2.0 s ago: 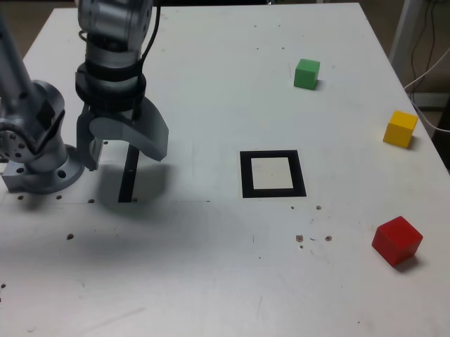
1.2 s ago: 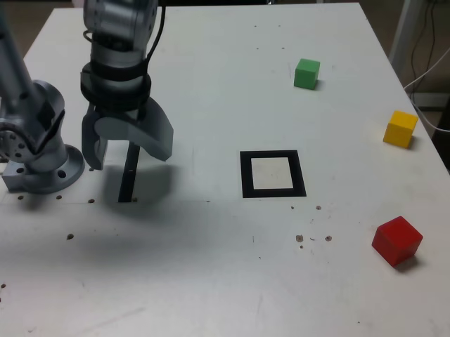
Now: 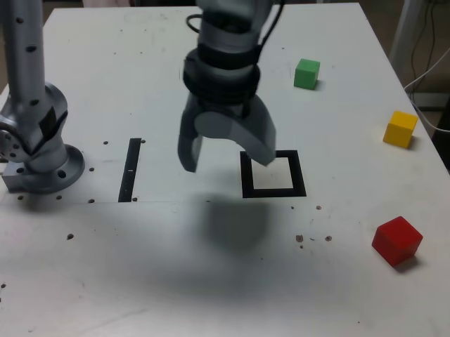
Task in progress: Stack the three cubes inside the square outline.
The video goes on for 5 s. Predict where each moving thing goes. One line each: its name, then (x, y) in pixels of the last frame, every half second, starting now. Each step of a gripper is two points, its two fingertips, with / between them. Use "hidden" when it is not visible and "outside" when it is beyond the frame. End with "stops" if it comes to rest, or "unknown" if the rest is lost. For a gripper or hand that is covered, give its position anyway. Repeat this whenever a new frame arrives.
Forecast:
red cube: (397, 241) (397, 241) (397, 241) (397, 241) (397, 241) (397, 241) (397, 241) (397, 241) (397, 241) (386, 227) (331, 179)
gripper: (262, 175)/(196, 160) (306, 196)/(238, 173) (353, 222)/(282, 191) (390, 240)/(318, 204) (419, 262)/(346, 222) (428, 274)/(363, 221) (419, 283)/(365, 228) (402, 262)/(381, 241) (402, 262)/(383, 243) (400, 259)/(380, 240) (341, 192)/(319, 179)

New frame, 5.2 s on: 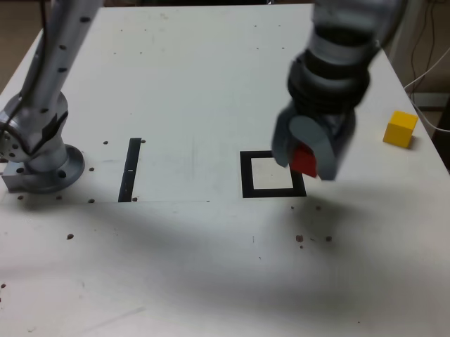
red cube: (306, 158) (283, 150) (271, 151) (271, 159) (274, 167) stops
gripper: (322, 173)/(299, 162) (297, 164)/(274, 160) (283, 164)/(261, 163) (284, 170)/(262, 169) (313, 179)/(260, 175) (317, 182)/(256, 176) (310, 164)/(249, 160) (308, 142)/(247, 140) (311, 133)/(251, 130) (336, 131)/(276, 123) (384, 129)/(322, 115)

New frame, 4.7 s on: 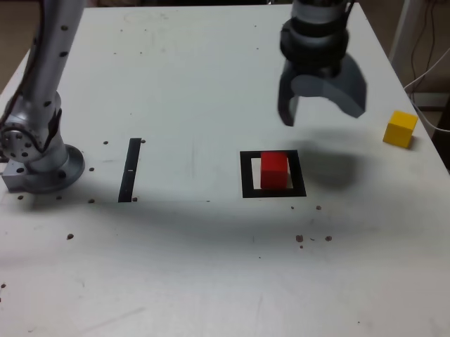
yellow cube: (400, 129) (400, 129) (400, 129) (400, 129) (398, 129) (395, 130) (386, 123) (351, 105) (299, 102) (260, 125) (265, 135)
gripper: (356, 127)/(294, 117) (401, 135)/(339, 120) (437, 145)/(375, 127) (431, 147)/(380, 130) (407, 141)/(386, 134) (407, 146)/(389, 139) (402, 146)/(384, 140) (372, 120)/(352, 114) (314, 116)/(292, 114) (276, 142)/(254, 142) (283, 154)/(261, 153)

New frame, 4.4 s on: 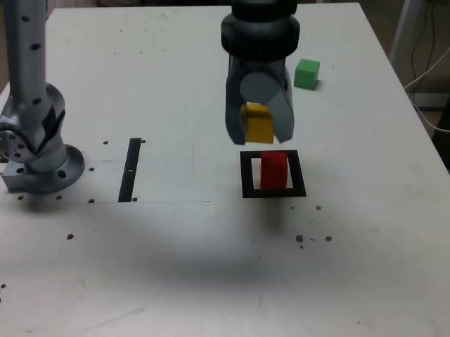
yellow cube: (259, 123) (264, 133) (269, 143) (274, 152) stops
gripper: (274, 138)/(252, 137) (283, 151)/(261, 151) (285, 160)/(264, 160) (326, 166)/(258, 164) (317, 156)/(250, 156) (293, 113)/(231, 112) (300, 95)/(244, 87) (323, 80)/(271, 70) (337, 68)/(288, 58) (328, 85)/(291, 76) (313, 85)/(300, 81)

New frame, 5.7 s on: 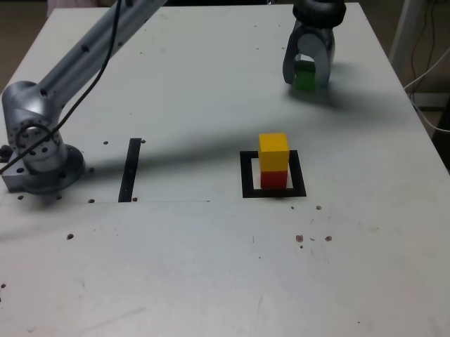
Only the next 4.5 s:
green cube: (305, 76) (300, 58) (279, 61) (274, 94) (273, 121) (272, 129) stops
gripper: (313, 86)/(301, 82) (309, 69)/(294, 65) (288, 72)/(271, 69) (280, 101)/(262, 98) (283, 135)/(264, 133) (324, 145)/(257, 137) (323, 144)/(255, 136) (297, 117)/(227, 114) (230, 124)/(162, 117) (174, 158)/(111, 149)

